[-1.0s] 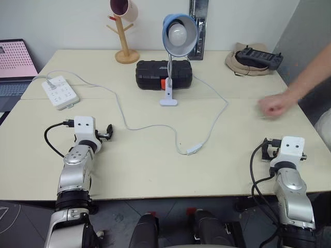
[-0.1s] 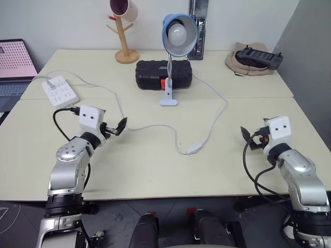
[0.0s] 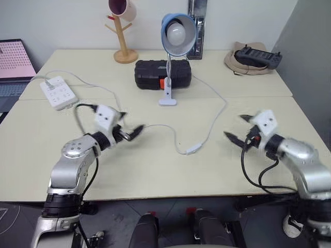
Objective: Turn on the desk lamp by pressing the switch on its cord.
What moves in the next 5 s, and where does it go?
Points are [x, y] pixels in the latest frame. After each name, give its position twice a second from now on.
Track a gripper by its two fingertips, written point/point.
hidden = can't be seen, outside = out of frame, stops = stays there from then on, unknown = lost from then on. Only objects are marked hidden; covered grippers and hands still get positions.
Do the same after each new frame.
white inline cord switch: [194, 149] [194, 149] [194, 150] [195, 146] [197, 118] [197, 109] [197, 112] stops
left gripper: [144, 125]/[127, 113] [162, 164]/[156, 140] [162, 164]/[155, 141] [164, 159]/[156, 137] [171, 141]/[160, 128] [185, 128]/[177, 122] [195, 117]/[191, 115] [198, 114]/[195, 113] [199, 109]/[196, 108] stops
right gripper: [223, 132]/[239, 115] [204, 159]/[201, 136] [200, 157]/[196, 139] [198, 151]/[197, 144] [199, 127]/[200, 123] [199, 118]/[201, 116] [199, 122]/[201, 120] stops

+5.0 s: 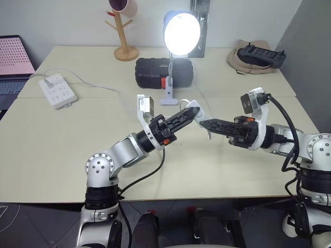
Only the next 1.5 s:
white inline cord switch: [198, 113] [198, 112] [191, 122] [184, 131]
left gripper: [200, 108]/[198, 107] [196, 106]/[193, 104] [175, 121]/[169, 111] [154, 135]/[144, 118]
right gripper: [199, 123]/[201, 121] [198, 122]/[200, 120] [191, 129]/[193, 123] [185, 136]/[186, 126]

